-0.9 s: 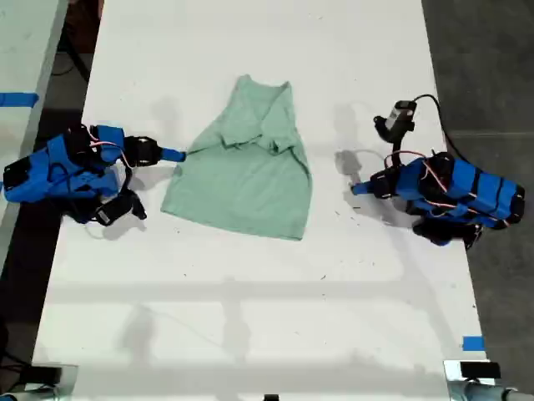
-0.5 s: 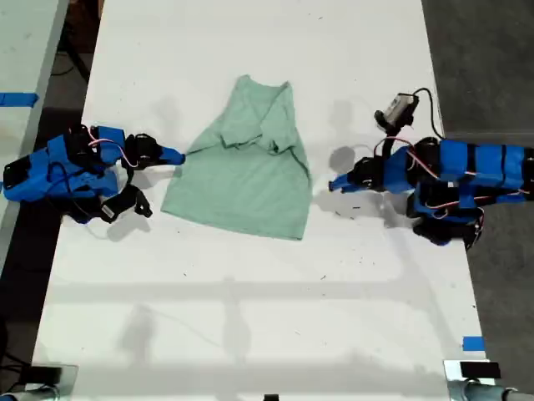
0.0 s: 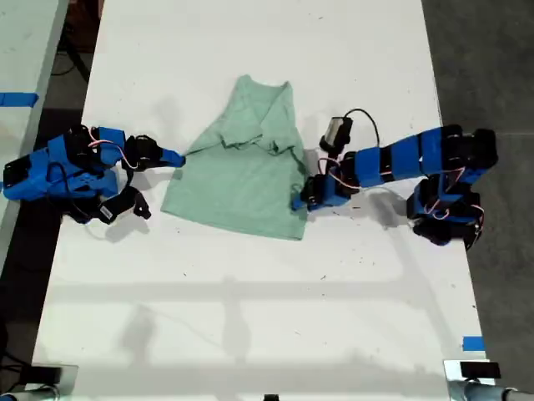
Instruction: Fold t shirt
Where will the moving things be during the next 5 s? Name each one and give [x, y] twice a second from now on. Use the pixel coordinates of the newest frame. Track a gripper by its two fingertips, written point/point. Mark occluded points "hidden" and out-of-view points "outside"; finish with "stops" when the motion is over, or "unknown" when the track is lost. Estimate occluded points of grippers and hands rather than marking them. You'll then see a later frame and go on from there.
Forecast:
light green t-shirt: [249, 170] [262, 175] [263, 176] [252, 175] stops
right gripper: [292, 201]/[295, 210] [316, 206]/[319, 209] [305, 193]/[307, 197] [257, 204]/[260, 207] [307, 197]/[310, 202] [339, 194]/[342, 199] [348, 194]/[351, 199] stops

